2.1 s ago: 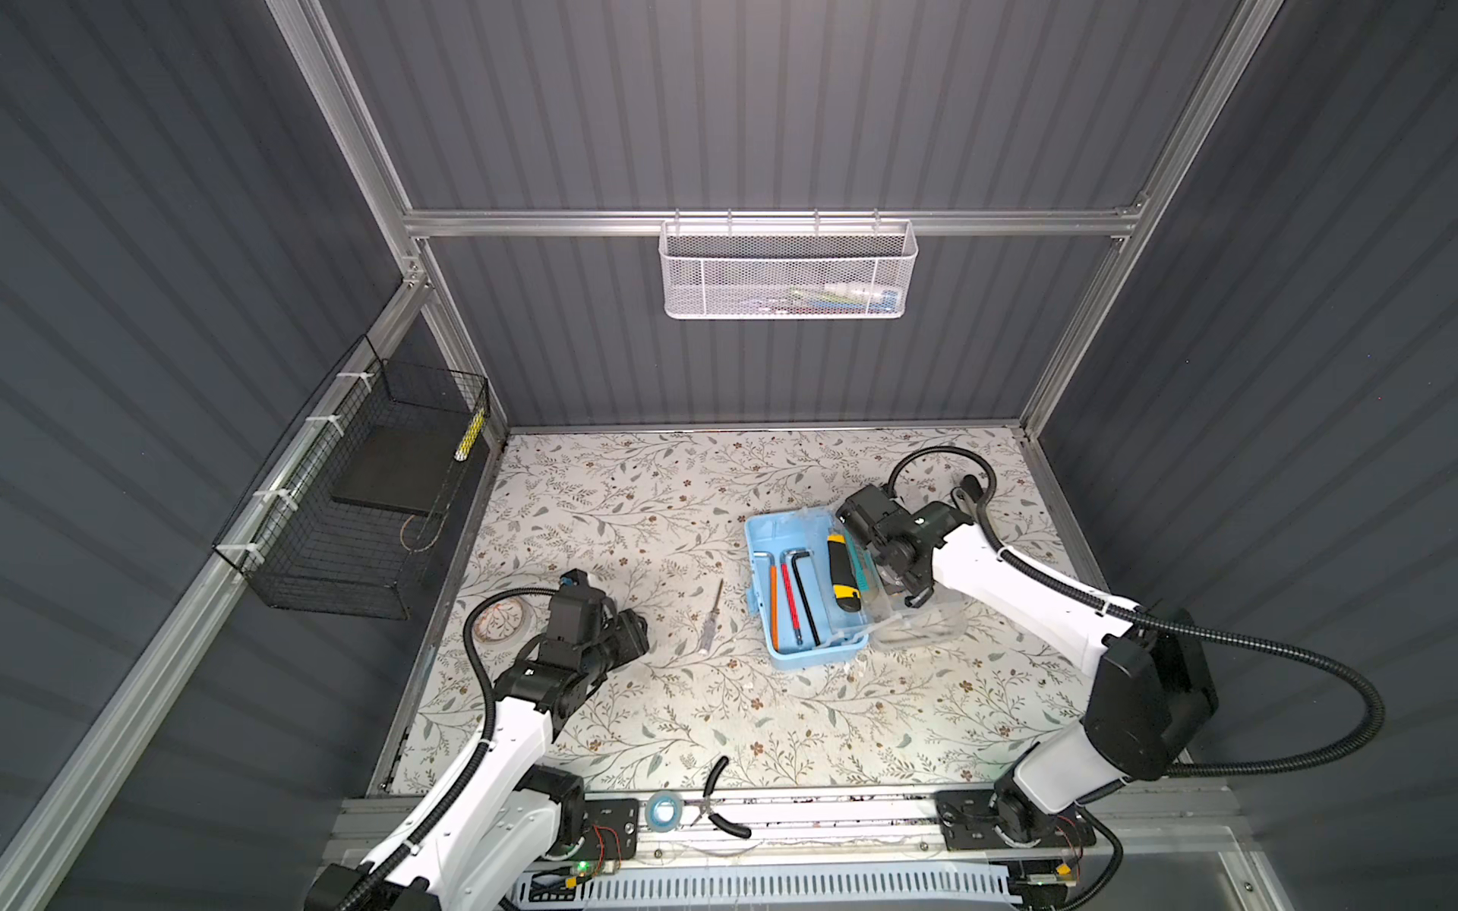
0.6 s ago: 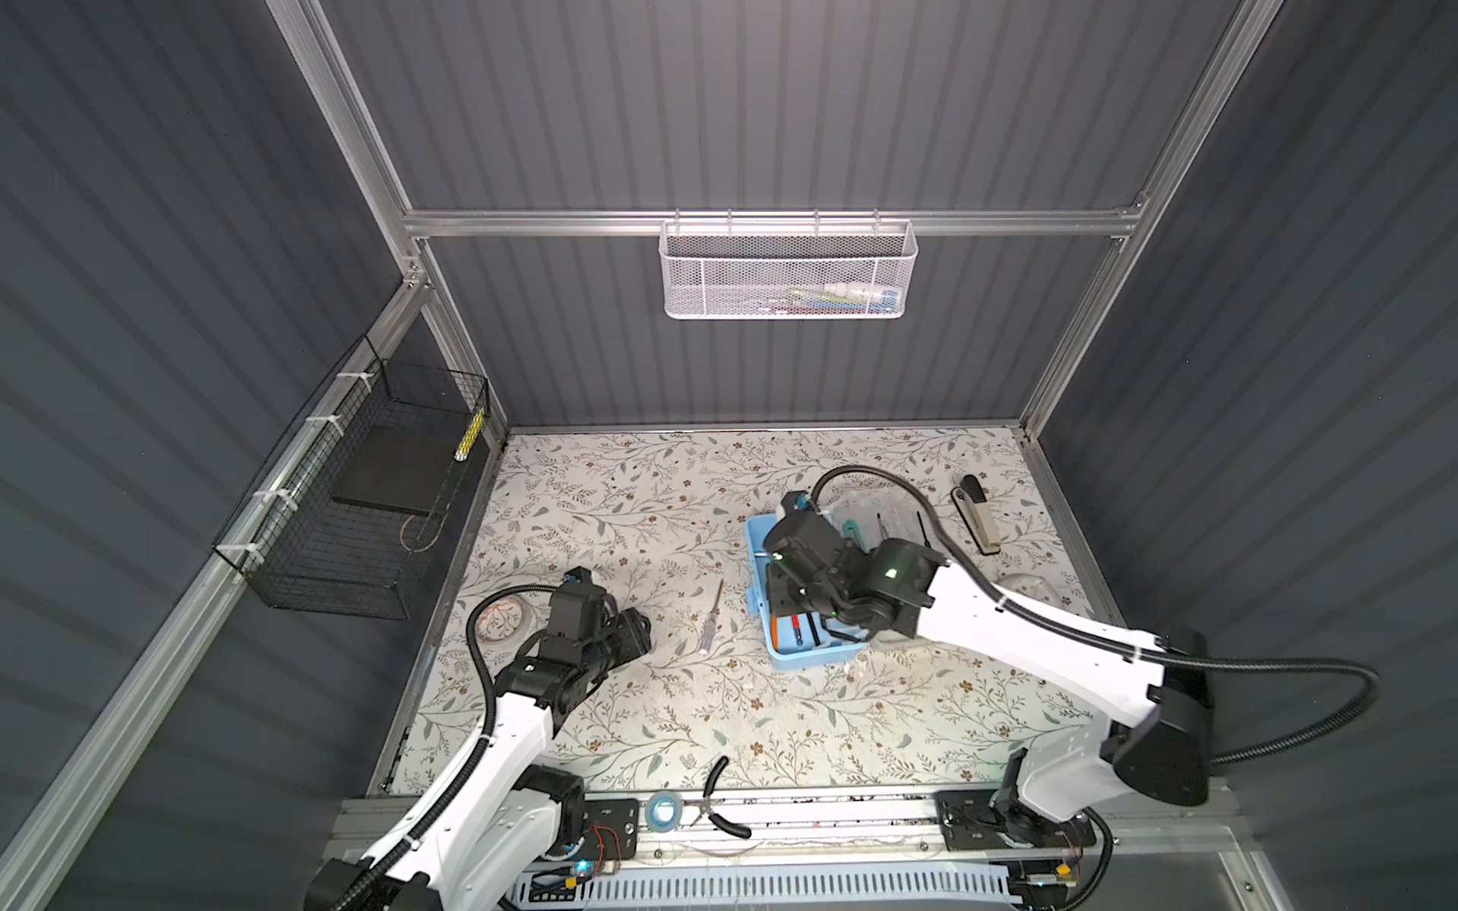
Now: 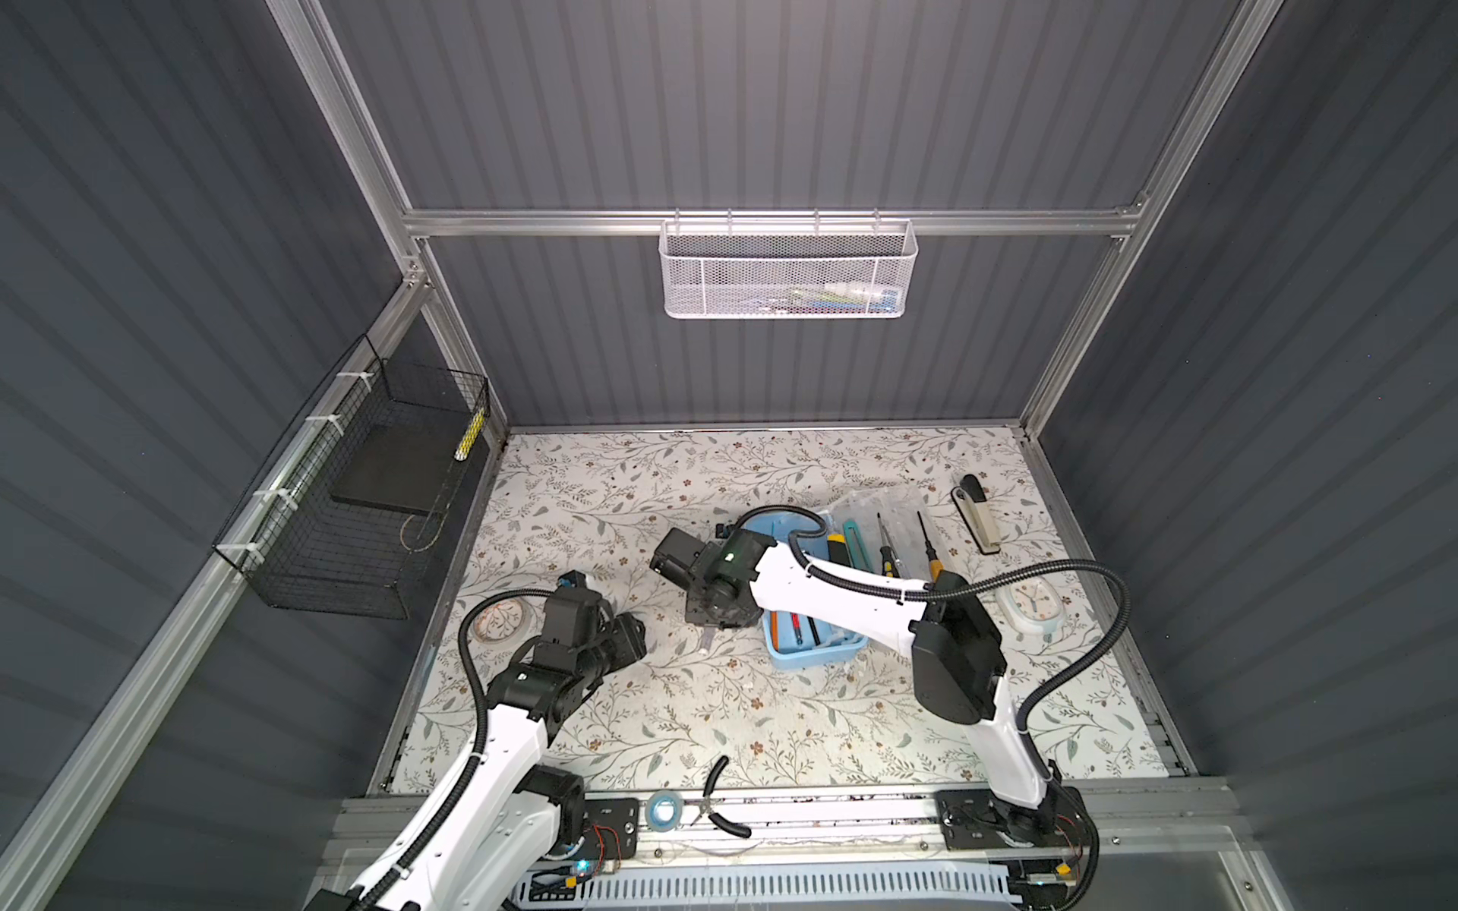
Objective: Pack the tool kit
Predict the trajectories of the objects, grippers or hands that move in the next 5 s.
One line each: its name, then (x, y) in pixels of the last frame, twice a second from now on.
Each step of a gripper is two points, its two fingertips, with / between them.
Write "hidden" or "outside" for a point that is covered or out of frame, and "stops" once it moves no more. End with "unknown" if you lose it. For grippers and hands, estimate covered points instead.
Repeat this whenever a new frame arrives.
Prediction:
clear-handled screwdriver: (711, 617) (711, 617) (711, 617) hidden hidden hidden hidden hidden hidden hidden (907, 563)
robot's left gripper: (609, 641)/(642, 627) (608, 642)/(641, 628) (607, 642)/(640, 627) (607, 642)/(639, 627) (611, 640)/(643, 626) (616, 635)/(647, 621) (623, 628)/(653, 615) (624, 627)/(654, 613) (624, 627)/(654, 613) (634, 627)/(665, 615) (688, 569)/(720, 561)
robot's right gripper: (710, 609)/(723, 610) (705, 620)/(723, 622) (703, 627)/(719, 629) (707, 628)/(713, 628) (722, 628)/(728, 626) (857, 544)/(864, 542) (927, 550)/(934, 548) (921, 561)/(929, 560) (916, 564)/(933, 561) (919, 556)/(938, 553) (971, 590)/(996, 602)

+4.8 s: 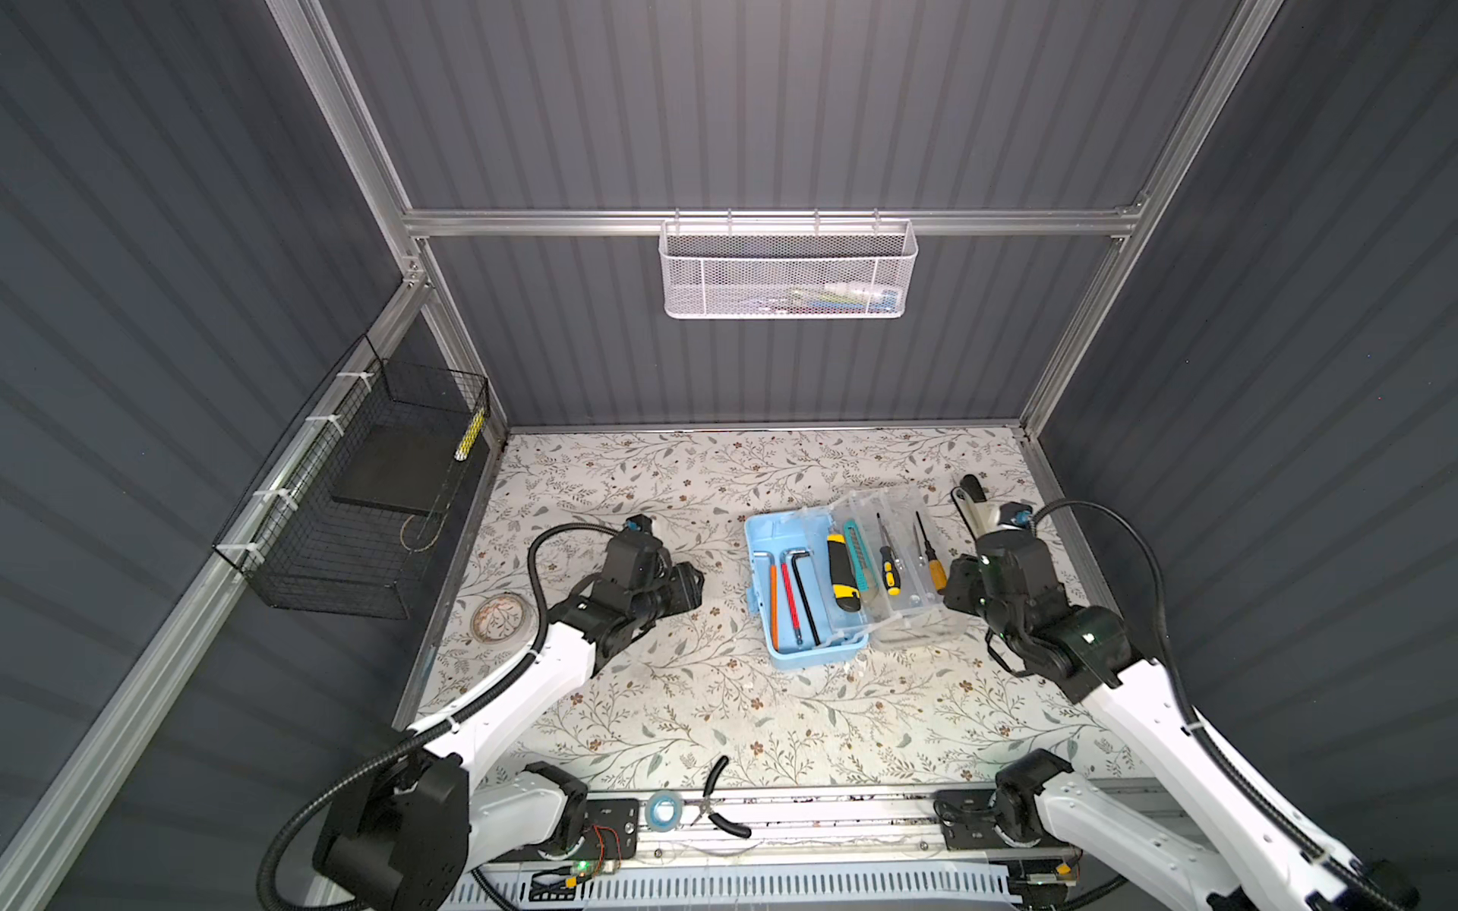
blue toolbox with clear lid: (854, 578) (854, 578) (852, 580) (847, 585) (840, 589) (836, 588) (833, 583) (824, 578) (800, 578) (804, 586) (811, 590)
clear-handled screwdriver: (907, 563) (907, 563) (905, 566) (899, 574) (892, 580) (889, 576) (867, 570) (850, 567) hidden hidden hidden
robot's left gripper: (669, 585)/(700, 577) (720, 547)/(751, 542) (736, 536)/(755, 534) (741, 530)/(745, 530) (733, 533)/(737, 533) (732, 535)/(736, 534) (739, 536)/(742, 535) (737, 535)/(740, 533) (738, 535)/(742, 534) (737, 541)/(752, 537) (711, 521)/(745, 512)
robot's right gripper: (954, 563)/(976, 569) (987, 617)/(1010, 632) (988, 621)/(1010, 637) (966, 628)/(981, 641) (932, 639)/(945, 650) (934, 638)/(936, 641) (947, 616)/(950, 618) (904, 574)/(908, 573) (811, 585)/(828, 580) stops

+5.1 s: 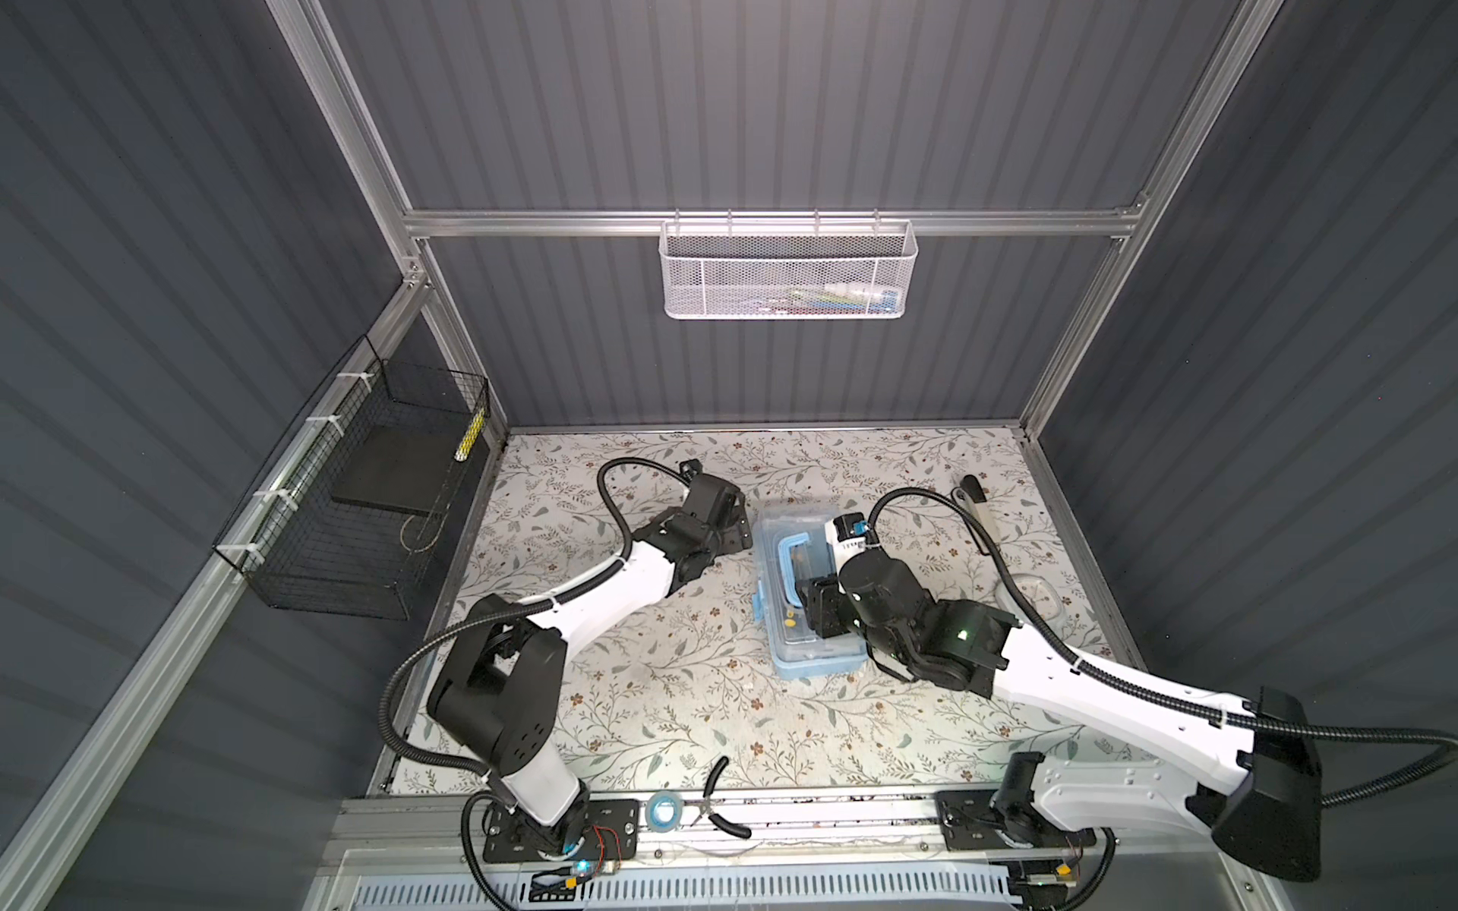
robot's left gripper: (695, 531)/(741, 521) (684, 608)/(738, 604) (691, 627)/(745, 631) (709, 623)/(761, 632) (718, 616)/(768, 625) (717, 609)/(767, 618) (712, 601)/(763, 610) (705, 592)/(756, 599) (708, 591)/(752, 596) (718, 587)/(756, 590) (724, 586)/(760, 590)

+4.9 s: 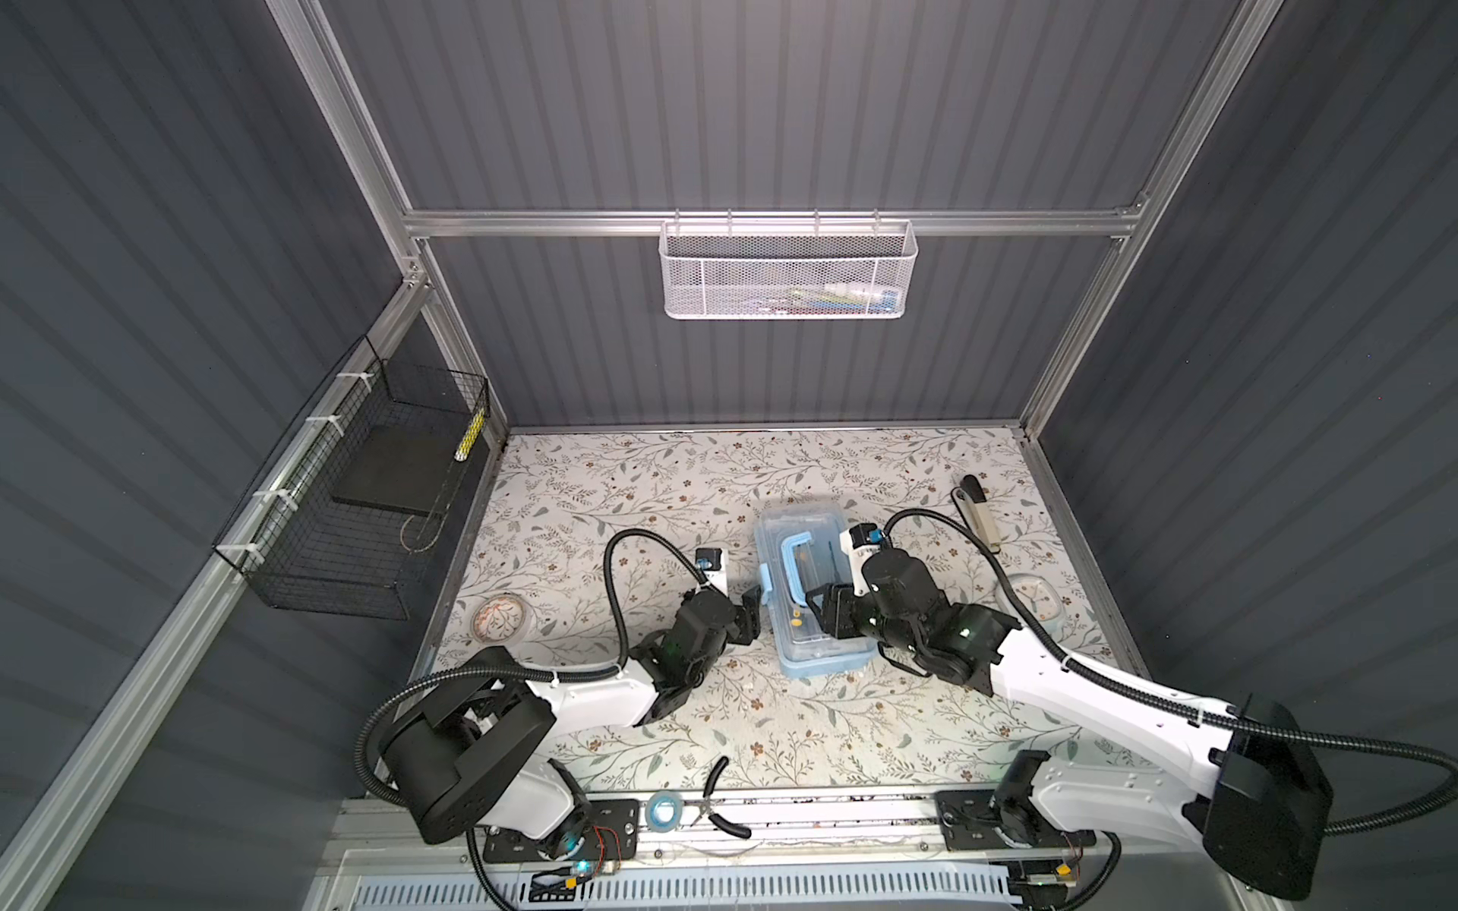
robot's left gripper: (722, 586)/(759, 590) (724, 586)/(760, 589) (730, 578)/(763, 580) (736, 578)/(764, 579) (744, 576)/(769, 577) (749, 576)/(773, 577) (759, 573)/(778, 573) (763, 576)/(781, 576) (764, 578)/(782, 578) (768, 578)/(786, 578) (784, 583)/(795, 584)

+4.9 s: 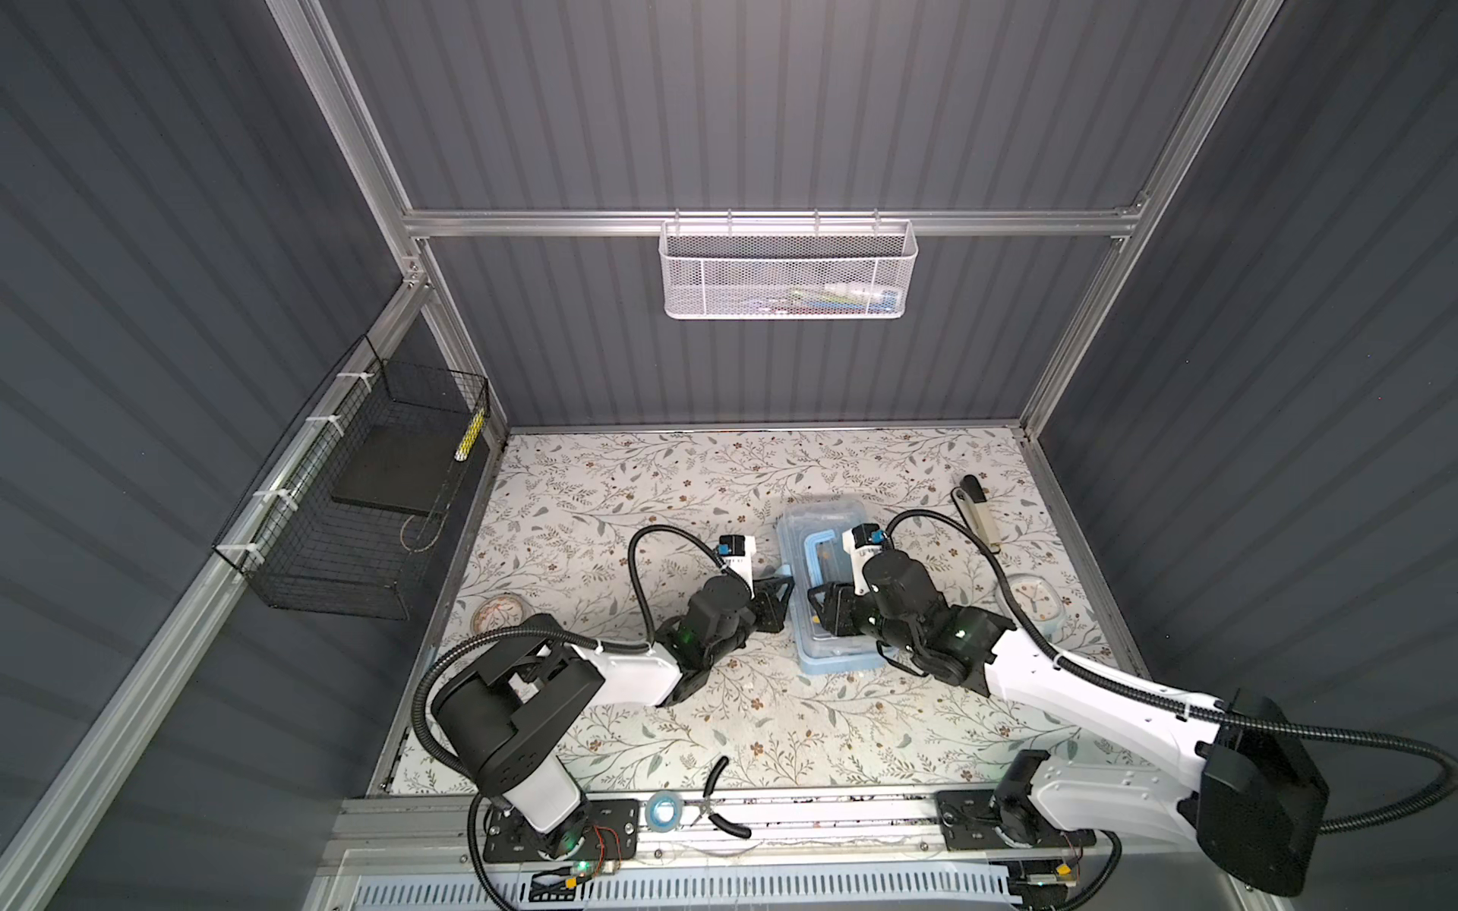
robot's left gripper: (783, 582)/(794, 582) (787, 590)/(797, 590) (784, 595)/(797, 595) (763, 592)/(775, 591) (762, 588)/(774, 587) (771, 587)/(783, 586) (773, 588)/(785, 588) (756, 589)/(780, 588) (714, 546)/(757, 542) (653, 537)/(712, 536) (548, 568)/(605, 554)
robot's right gripper: (809, 590)/(832, 588) (812, 591)/(834, 589) (869, 566)/(893, 570) (899, 564)/(921, 573) (901, 568)/(924, 579) (888, 559)/(907, 568) (882, 556)/(900, 564) (875, 551)/(891, 561) (872, 568)/(892, 579) (894, 531)/(934, 542) (893, 555)/(945, 561)

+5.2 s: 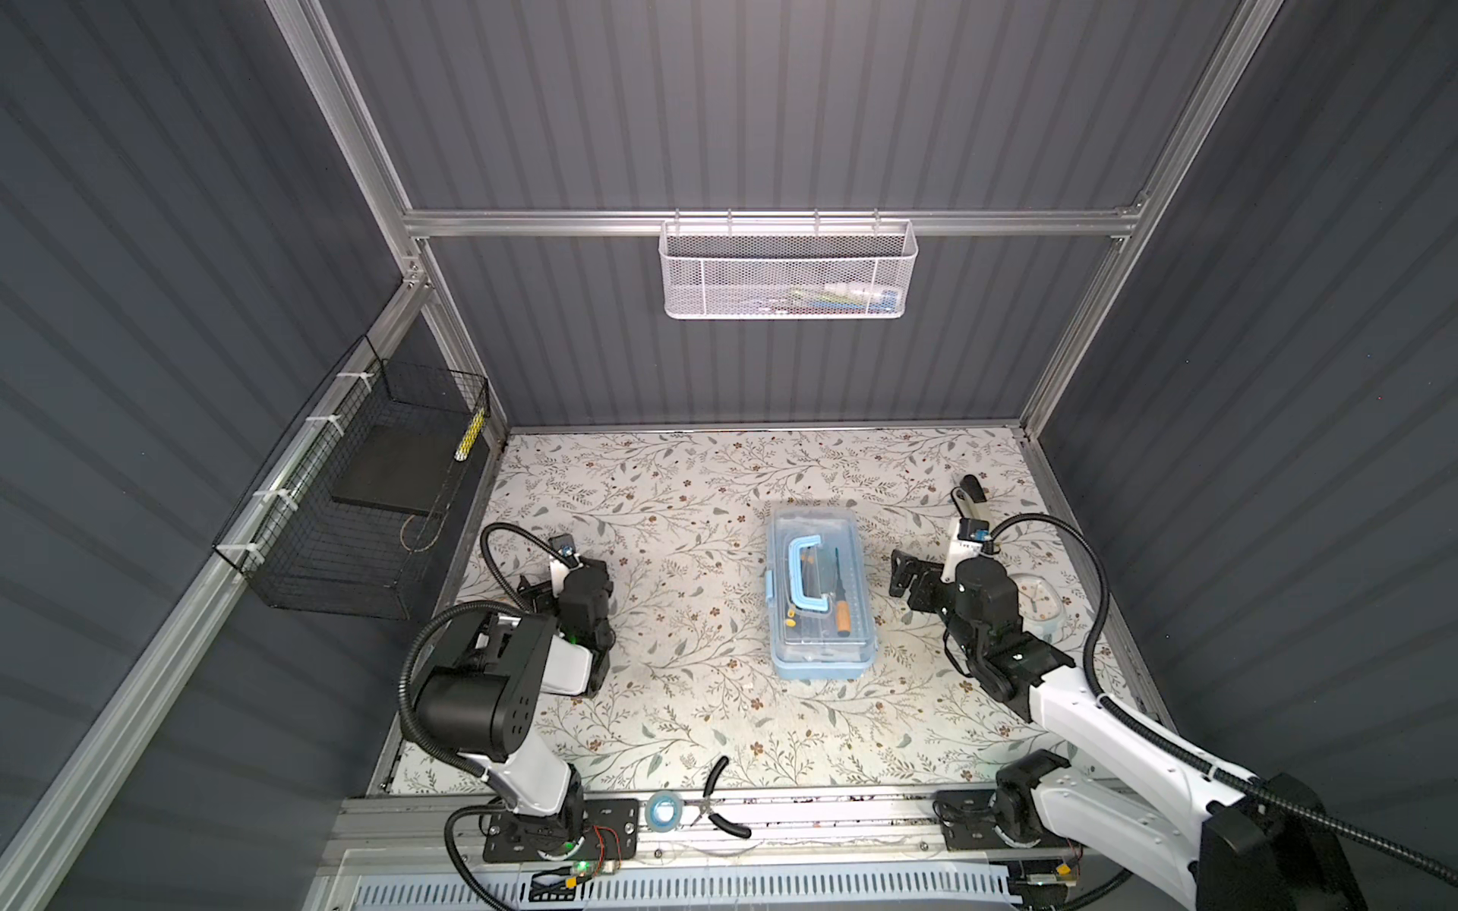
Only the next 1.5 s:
robot's left gripper: (526, 577)/(581, 561) (551, 558)/(605, 548) stops
robot's right gripper: (897, 549)/(949, 556) (967, 539)/(1026, 559) (964, 537)/(1023, 549) (970, 526)/(1026, 537)

